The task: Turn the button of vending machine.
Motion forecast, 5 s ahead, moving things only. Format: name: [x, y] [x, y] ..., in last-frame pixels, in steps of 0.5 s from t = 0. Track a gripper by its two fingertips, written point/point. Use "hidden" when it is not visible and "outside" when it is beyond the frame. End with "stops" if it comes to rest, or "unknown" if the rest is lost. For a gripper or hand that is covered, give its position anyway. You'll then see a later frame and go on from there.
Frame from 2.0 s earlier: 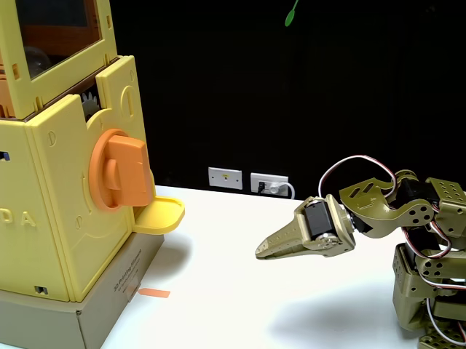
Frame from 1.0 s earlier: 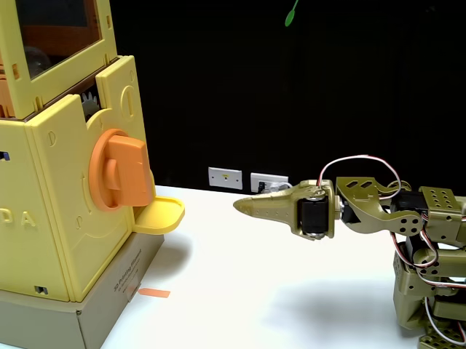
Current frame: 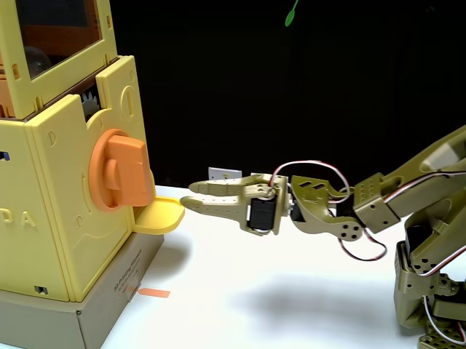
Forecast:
gripper: [188, 182]/[183, 189] [156, 165]/[142, 176] [138, 165]/[126, 173] [136, 166]/[130, 170] [134, 170]/[131, 173] [134, 174]/[131, 174] [131, 174]/[130, 167] [131, 175]/[134, 167] [134, 167]/[137, 165] [137, 170]/[145, 163] [189, 168]/[193, 143]

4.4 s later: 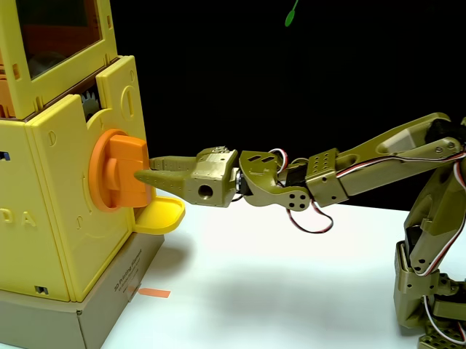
gripper: [133, 170]/[141, 164] [179, 177]/[184, 157] [174, 171]/[154, 162] [146, 168]/[126, 181] [155, 164]/[135, 175] [155, 160]/[136, 169] [139, 162]/[123, 170] [132, 164]/[121, 170] [129, 168]/[126, 171] [131, 168]/[128, 166] [135, 168]/[136, 159]

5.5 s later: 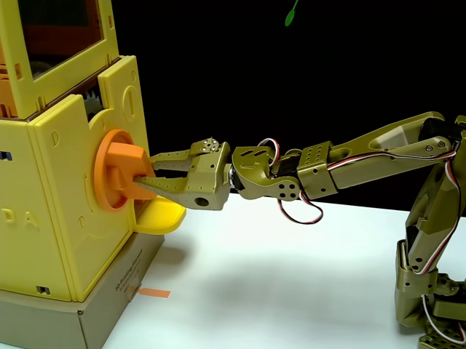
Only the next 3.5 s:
clear blue capsule ball: hidden [162, 203] [154, 201] [150, 200] [146, 198] stops
gripper: [140, 172]/[143, 165] [141, 166]/[144, 162] [139, 168]/[143, 164] [138, 170]/[150, 159] [163, 161]/[172, 142] [234, 146]/[233, 110] [259, 210]/[258, 208] [273, 255]/[273, 254]

